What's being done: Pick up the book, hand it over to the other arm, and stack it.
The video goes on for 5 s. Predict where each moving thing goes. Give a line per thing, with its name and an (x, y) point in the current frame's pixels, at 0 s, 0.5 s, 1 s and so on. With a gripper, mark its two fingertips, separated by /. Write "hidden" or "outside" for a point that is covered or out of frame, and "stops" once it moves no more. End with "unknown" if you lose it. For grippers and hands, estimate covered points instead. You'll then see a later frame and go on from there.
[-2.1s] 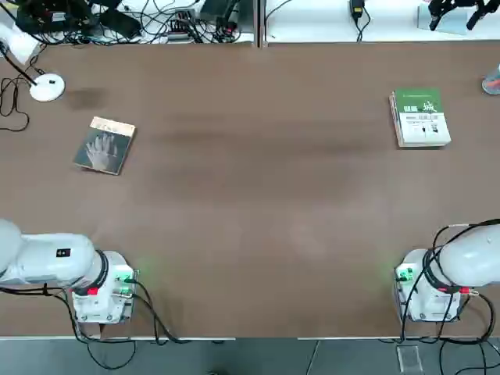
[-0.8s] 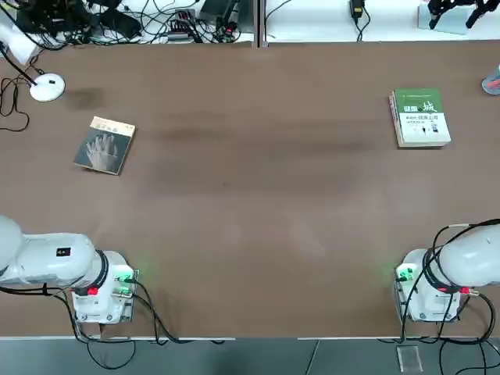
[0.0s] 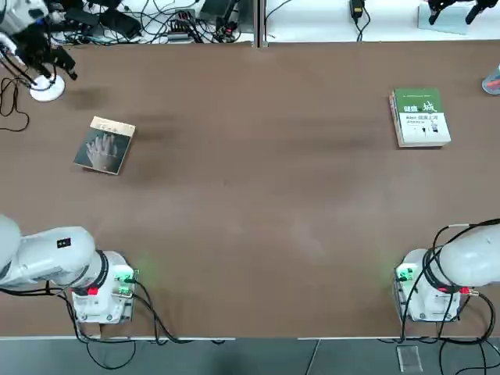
left gripper: (76, 78)/(52, 78) (76, 95)/(59, 94) (76, 109)/(65, 108) (79, 120)/(72, 122) (83, 128)/(77, 133) (85, 132)/(80, 139) (87, 134)/(83, 142) (90, 134)/(85, 143) (93, 133)/(88, 144) stops

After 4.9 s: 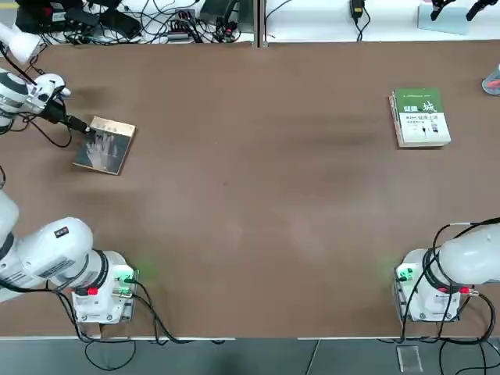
book with hand cover: (105, 146) (105, 146) (105, 146) (105, 146) (105, 146) (107, 146) (108, 143) (109, 134) (110, 125) (116, 114) (136, 97)
left gripper: (95, 132)/(90, 144) (98, 133)/(92, 145) (100, 134)/(94, 145) (101, 135)/(96, 145) (102, 136)/(98, 143) (101, 135)/(99, 140) (101, 131)/(99, 135) (102, 121)/(100, 126) (102, 111)/(100, 116) (109, 98)/(107, 103) (129, 79)/(126, 84)

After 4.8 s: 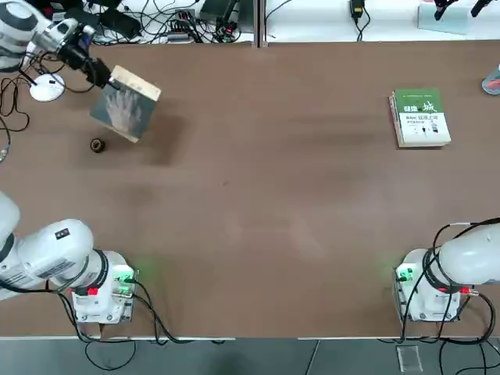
book with hand cover: (126, 104) (152, 86) (190, 70) (224, 67) (259, 65) (286, 69) (295, 72) (300, 73) (302, 72) (308, 68) (314, 65)
left gripper: (119, 87)/(116, 92) (145, 67)/(141, 72) (181, 49)/(177, 53) (213, 46)/(210, 50) (246, 43)/(242, 47) (272, 45)/(268, 49) (282, 48)/(278, 52) (288, 52)/(285, 55) (292, 52)/(289, 56) (297, 49)/(295, 54) (302, 46)/(300, 51)
right gripper: (437, 20)/(474, 16) (435, 20)/(471, 16) (430, 23)/(466, 20) (429, 24)/(465, 21) (428, 25)/(464, 21) (427, 25)/(463, 22) (424, 23)/(459, 19) (413, 20)/(447, 17) (406, 21)/(438, 20) (403, 23)/(432, 24) (403, 21)/(427, 28)

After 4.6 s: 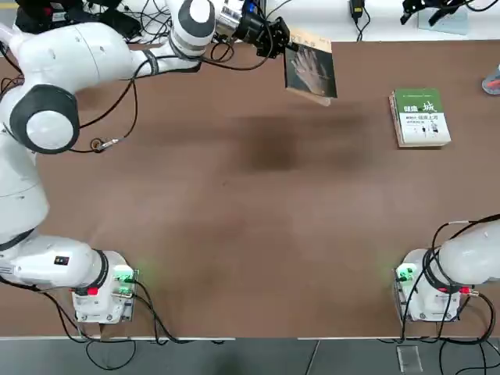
book with hand cover: (309, 67) (315, 64) (321, 61) (325, 59) (327, 61) (328, 63) stops
left gripper: (298, 48)/(296, 53) (303, 46)/(301, 51) (307, 43)/(305, 48) (310, 42)/(309, 47) (312, 44)/(310, 49) (312, 46)/(311, 50) stops
right gripper: (402, 23)/(430, 25) (404, 20)/(426, 28) (405, 17)/(422, 32) (405, 15)/(417, 35) (401, 18)/(409, 40) (394, 20)/(396, 44) (386, 24)/(383, 49) (376, 33)/(371, 58) (366, 39)/(362, 65) (357, 42)/(355, 70) (348, 45)/(349, 76)

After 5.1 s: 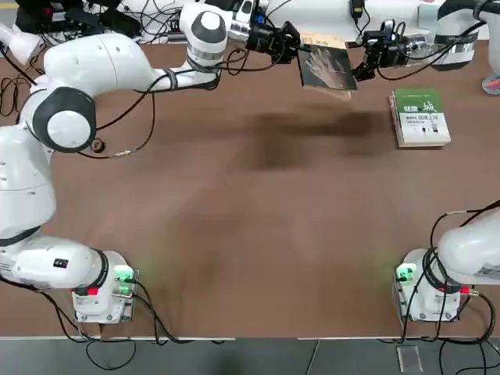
book with hand cover: (327, 66) (326, 66) (326, 66) (326, 66) (325, 66) (325, 63) (326, 59) (331, 59) (342, 54) (363, 61) (387, 75)
left gripper: (311, 49)/(309, 54) (311, 49)/(309, 54) (311, 49)/(309, 54) (311, 49)/(309, 54) (310, 49)/(309, 53) (310, 47)/(308, 52) (310, 45)/(307, 51) (310, 41)/(305, 53) (310, 34)/(300, 56) (300, 28)/(288, 52) (272, 28)/(259, 47)
right gripper: (346, 45)/(348, 77) (345, 51)/(347, 85) (344, 56)/(346, 93) (342, 59)/(346, 95) (342, 61)/(346, 94) (339, 64)/(343, 85) (337, 68)/(340, 74) (343, 65)/(346, 71) (355, 61)/(357, 67) (377, 68)/(379, 73) (401, 81)/(403, 86)

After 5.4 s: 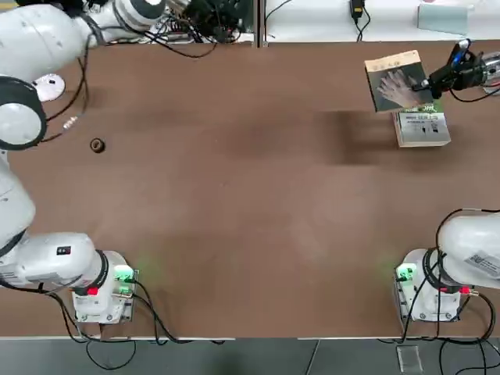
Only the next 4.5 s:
book with hand cover: (398, 82) (415, 81) (430, 79) (433, 87) (440, 90) (441, 87) (438, 90) (435, 96) (433, 102) (430, 106)
left gripper: (241, 25)/(228, 42) (226, 23)/(212, 40) (213, 22)/(198, 39) (200, 26)/(193, 42) (170, 31)/(166, 44) (144, 29)/(135, 43) (137, 31)/(121, 44) (134, 40)/(115, 53) (120, 57)/(91, 53) (115, 55)/(84, 51)
right gripper: (412, 87)/(414, 92) (428, 87)/(430, 92) (442, 87)/(444, 91) (447, 91)/(448, 96) (453, 95)/(454, 100) (453, 94)/(454, 98) (449, 97)/(451, 101) (446, 103)/(447, 107) (443, 109)/(445, 113) (441, 112)/(442, 117)

